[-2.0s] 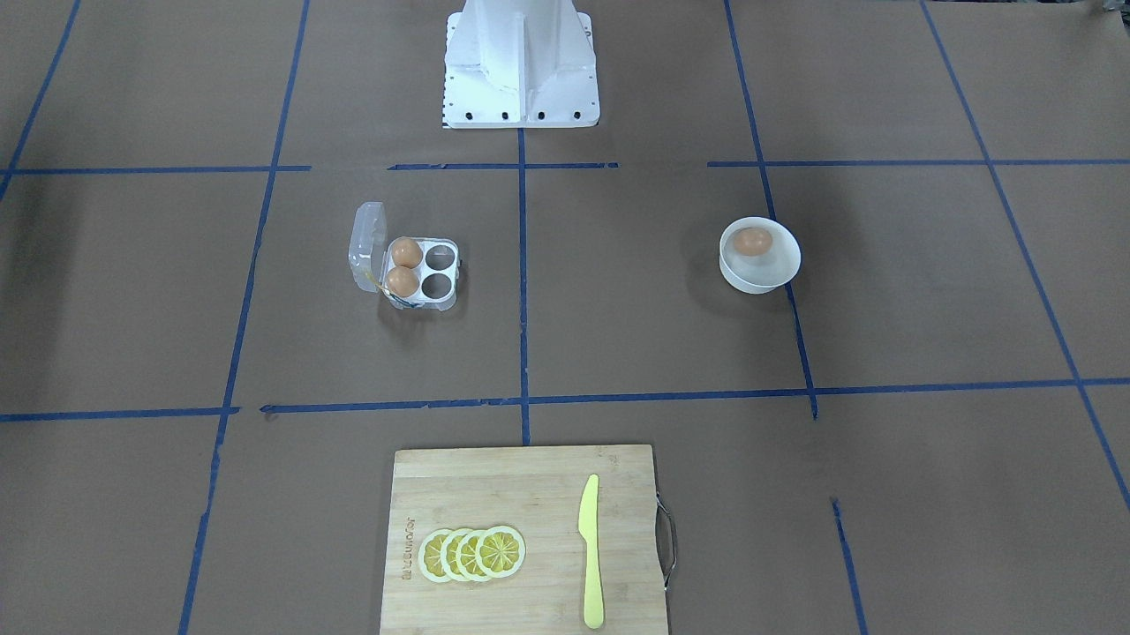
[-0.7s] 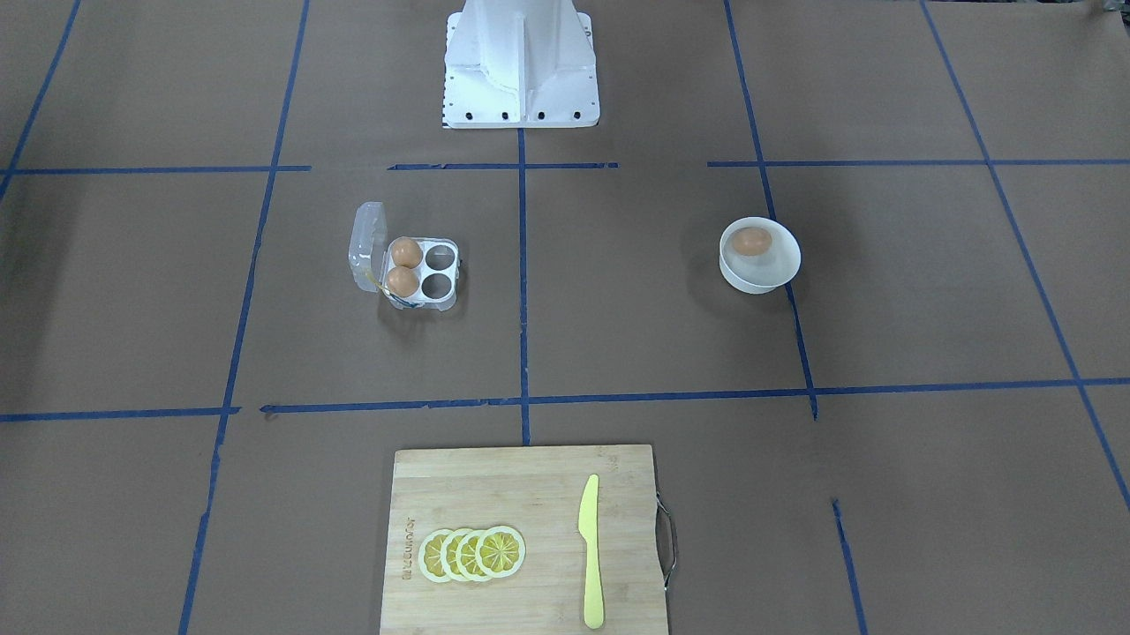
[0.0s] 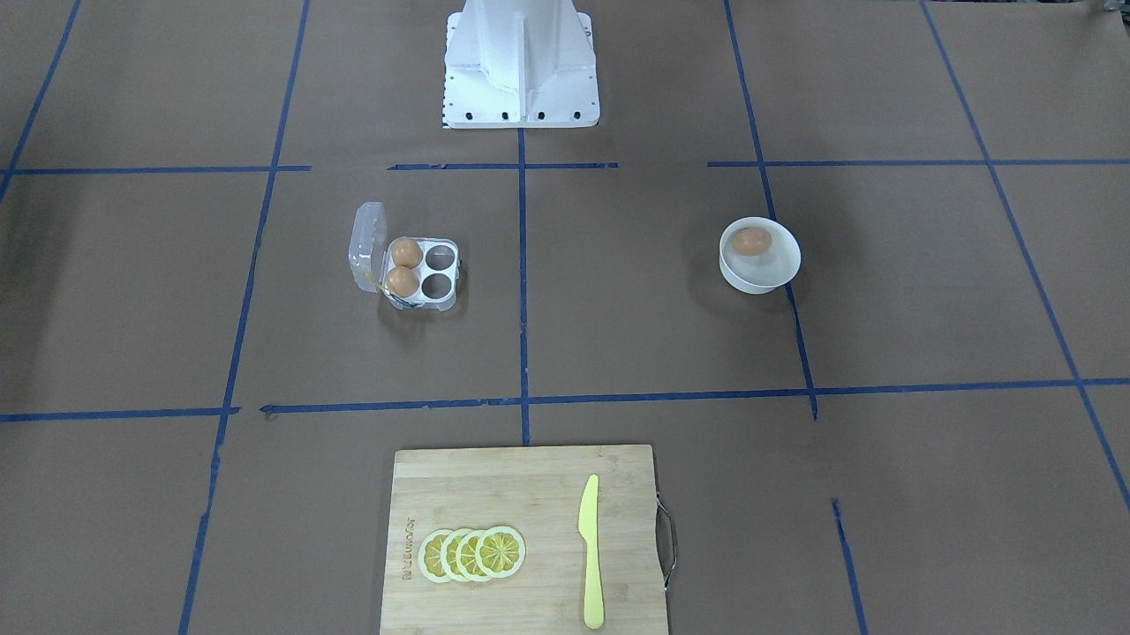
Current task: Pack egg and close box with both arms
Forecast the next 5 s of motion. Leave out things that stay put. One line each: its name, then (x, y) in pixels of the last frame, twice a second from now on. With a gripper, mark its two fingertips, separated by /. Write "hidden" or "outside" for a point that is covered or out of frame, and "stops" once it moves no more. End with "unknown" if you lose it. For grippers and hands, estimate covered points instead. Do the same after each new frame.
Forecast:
robot's left gripper: outside outside/(1114, 266) (980, 271)/(920, 255) (820, 244)/(764, 249) (763, 222)/(722, 248) (756, 223)/(730, 255) (767, 228)/(745, 261) stops

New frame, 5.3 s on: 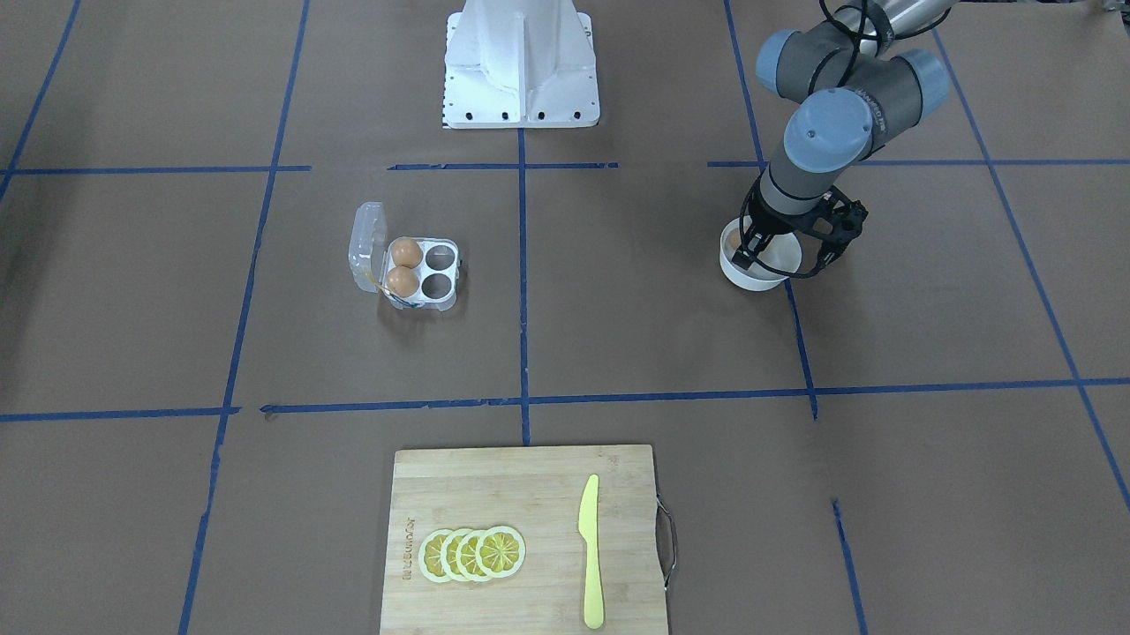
brown egg: (745, 242) (755, 241) (742, 243) (690, 250) (637, 258) (570, 258) (476, 244) (428, 240) (434, 248) stops
robot's left gripper: (759, 233)/(739, 262) (754, 233)/(735, 259) (754, 227)/(738, 250) (757, 219)/(739, 242) (691, 233)/(668, 253) (555, 264)/(525, 272) (454, 241)/(423, 238) (433, 244)/(402, 239) (439, 249)/(404, 243) (451, 255)/(400, 245) (524, 284)/(474, 274)

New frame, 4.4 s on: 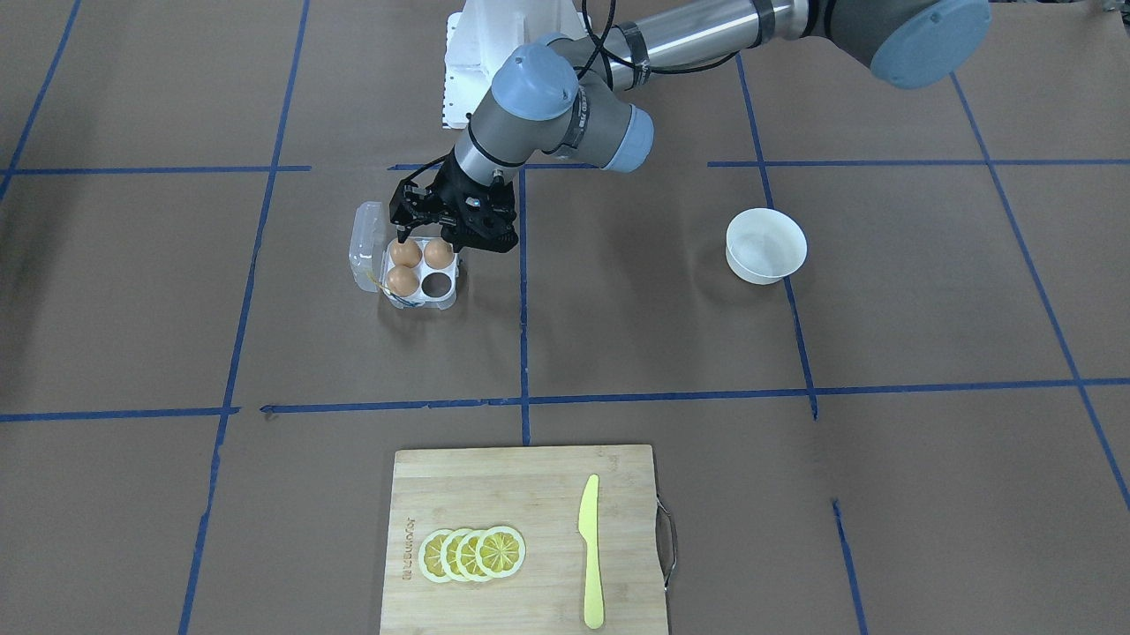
robot's left gripper: (447, 251)/(400, 242) (492, 277)/(441, 268) (635, 315)/(583, 302) (835, 343)/(781, 324) (887, 346)/(831, 325) (943, 341)/(885, 320) (1107, 336)/(1039, 313) outside outside outside outside
robot's right gripper: outside outside (54, 317)/outside (260, 282)/(203, 286) (463, 242)/(404, 241) (427, 257)/(363, 253) (200, 303)/(126, 302) outside outside outside outside

